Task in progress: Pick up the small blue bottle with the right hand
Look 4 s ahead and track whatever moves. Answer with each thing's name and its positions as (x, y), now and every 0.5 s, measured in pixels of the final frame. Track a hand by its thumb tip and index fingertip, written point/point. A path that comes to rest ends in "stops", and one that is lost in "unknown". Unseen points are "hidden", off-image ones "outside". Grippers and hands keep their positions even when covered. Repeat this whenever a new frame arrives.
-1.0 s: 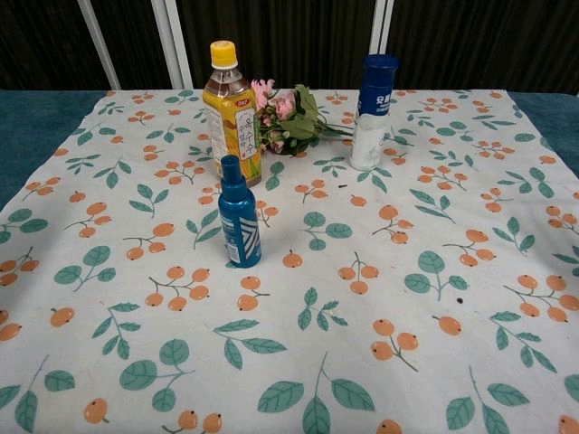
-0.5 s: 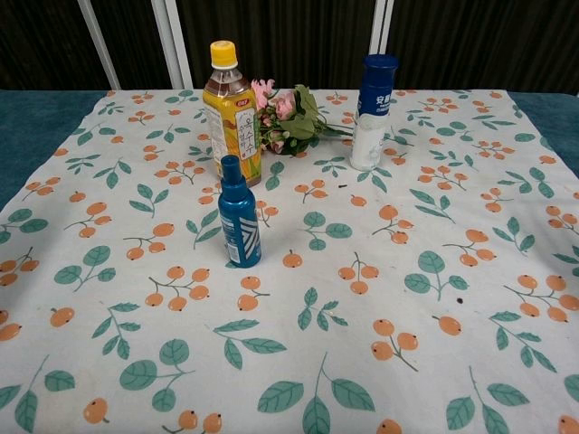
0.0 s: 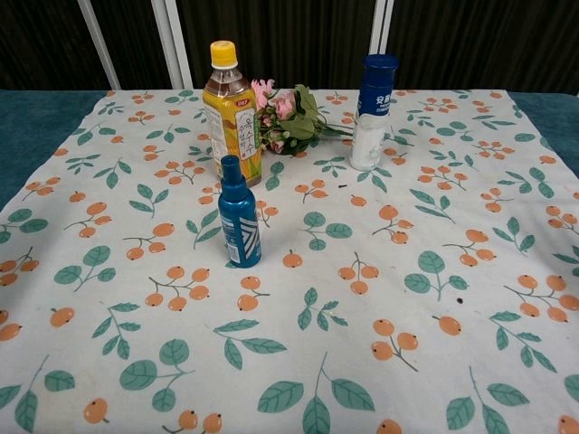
small blue spray bottle: (239, 218) (239, 218) (239, 218) (239, 218) (239, 218) (239, 219) (238, 218) (240, 197) (298, 123)
five-fingered robot hand: outside outside (410, 218)/(379, 119) (356, 237)/(330, 151) (289, 249)/(270, 181) (255, 245)/(242, 187) (234, 242)/(228, 185) (233, 219)/(229, 168) (289, 143)/(297, 96)

